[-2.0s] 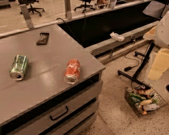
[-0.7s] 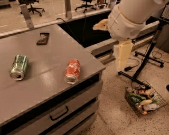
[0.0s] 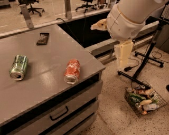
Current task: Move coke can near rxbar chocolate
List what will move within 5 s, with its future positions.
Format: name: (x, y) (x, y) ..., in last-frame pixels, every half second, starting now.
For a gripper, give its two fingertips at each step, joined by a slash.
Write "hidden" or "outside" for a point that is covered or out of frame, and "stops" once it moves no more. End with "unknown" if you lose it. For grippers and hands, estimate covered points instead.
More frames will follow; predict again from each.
red coke can: (72, 71) (72, 71) (72, 71) (72, 71) (72, 71) (72, 72) (70, 74) (71, 72) (72, 70) (73, 59) (74, 48)
robot gripper: (91, 28)/(121, 68) (79, 38)/(113, 69) (67, 49)/(104, 71) (62, 55)/(98, 75) (58, 63)/(90, 78) (63, 72)/(80, 79) (61, 74)/(78, 81) (62, 72)/(79, 79) (63, 70)/(79, 78) (64, 59)/(81, 65) (66, 47)/(82, 54)

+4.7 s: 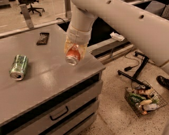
red coke can: (74, 54) (74, 45) (74, 42) (70, 40) (63, 36) (60, 34) (57, 33) (54, 32) (54, 33) (53, 34) (52, 35)
robot gripper: (65, 53)/(82, 59) (66, 43)/(82, 51) (66, 40)/(81, 48) (63, 38)/(77, 46) (55, 33)/(68, 41) (53, 32)/(65, 40) (50, 31)/(61, 39) (48, 30)/(59, 38) (47, 31)/(58, 39) (47, 32)/(58, 40) (45, 32)/(57, 41)

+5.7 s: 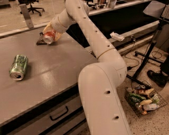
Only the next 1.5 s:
red coke can: (50, 36) (47, 37) stops
dark chocolate rxbar: (43, 39) (40, 39) stops
robot gripper: (43, 33)/(55, 41) (37, 25)/(57, 42) (35, 22)/(58, 42) (30, 18)/(58, 39)

